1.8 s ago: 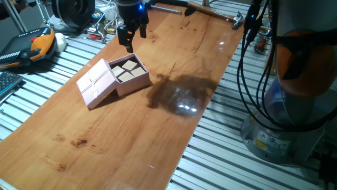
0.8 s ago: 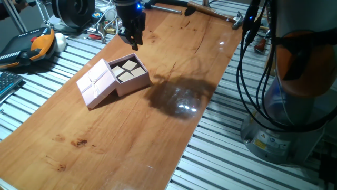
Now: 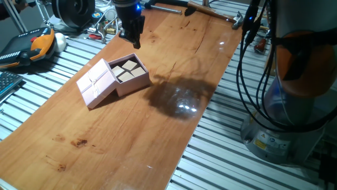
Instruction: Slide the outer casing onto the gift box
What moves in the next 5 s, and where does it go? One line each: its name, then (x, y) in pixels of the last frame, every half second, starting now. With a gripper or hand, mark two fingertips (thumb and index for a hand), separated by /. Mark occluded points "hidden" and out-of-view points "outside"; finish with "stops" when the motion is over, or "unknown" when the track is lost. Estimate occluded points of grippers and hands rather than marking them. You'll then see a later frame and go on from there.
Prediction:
human hand: outside outside outside outside outside outside outside outside outside (4, 54)/(8, 51) (65, 58)/(73, 58)
gripper: (137, 47)/(137, 47) (134, 50)/(134, 50) (130, 55)/(130, 55) (127, 58)/(127, 58) (124, 62)/(124, 62) (122, 68)/(122, 68) (123, 69)/(123, 69) (123, 69)/(123, 69) (123, 69)/(123, 69) (122, 67)/(122, 67) (121, 63)/(121, 63)

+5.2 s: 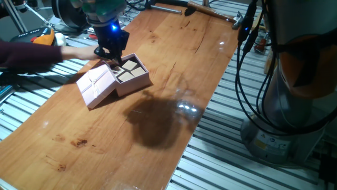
pink lid with ribbon bow: (98, 83) (99, 84) (111, 83) (112, 81) (113, 81) stops
pink box with wooden blocks: (129, 75) (131, 75) (145, 73) stops
human hand: (106, 60)/(116, 63) (109, 63)/(120, 68) (124, 62)/(133, 67) (100, 66)/(113, 73) (98, 74)/(115, 80) (95, 76)/(108, 85) (77, 80)/(87, 90) (60, 87)/(68, 96) outside outside outside
gripper: (119, 62)/(119, 62) (111, 64)/(111, 64) (110, 62)/(110, 62) (109, 58)/(109, 58) (110, 57)/(110, 57) (110, 57)/(110, 57) (110, 53)/(110, 53) (110, 53)/(110, 53) (111, 53)/(111, 53) (110, 57)/(110, 57) (112, 70)/(112, 70)

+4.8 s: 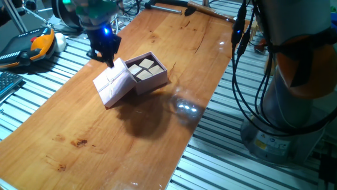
gripper: (111, 66)/(111, 66) (113, 74)/(113, 74) (113, 75)/(113, 75) (113, 75)/(113, 75) (113, 76)/(113, 76) (114, 75)/(114, 75) (114, 75)/(114, 75) (111, 77)/(111, 77) (106, 86)/(106, 86) (100, 92)/(100, 92) (97, 95)/(97, 95)

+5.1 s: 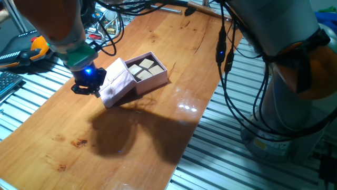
gripper: (97, 95)/(97, 95) (95, 97)/(95, 97) (95, 99)/(95, 99) (93, 95)/(93, 95) (93, 94)/(93, 94) (93, 94)/(93, 94) (92, 95)/(92, 95) (90, 96)/(90, 96) (91, 96)/(91, 96) (92, 96)/(92, 96) (93, 95)/(93, 95)

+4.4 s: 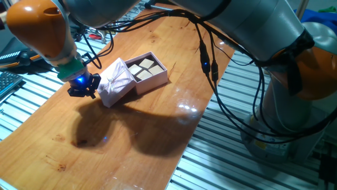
pink lid with ribbon bow: (115, 83) (115, 83) (115, 83) (115, 83) (117, 81) (118, 81) (120, 80) (121, 80) (123, 79) stops
gripper: (92, 96)/(92, 96) (93, 95)/(93, 95) (94, 96)/(94, 96) (96, 95)/(96, 95) (97, 94)/(97, 94) (99, 92)/(99, 92) (100, 92)/(100, 92) (101, 92)/(101, 92) (103, 91)/(103, 91) (105, 90)/(105, 90) (106, 89)/(106, 89)

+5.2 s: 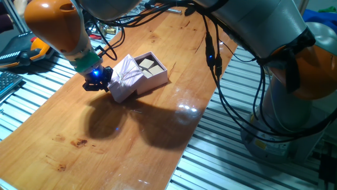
pink lid with ribbon bow: (125, 79) (126, 78) (128, 77) (129, 76) (130, 75) stops
gripper: (106, 90)/(106, 90) (107, 90)/(107, 90) (109, 89)/(109, 89) (110, 87)/(110, 87) (111, 85)/(111, 85) (111, 84)/(111, 84) (111, 83)/(111, 83) (110, 86)/(110, 86) (111, 87)/(111, 87) (113, 89)/(113, 89) (114, 89)/(114, 89)

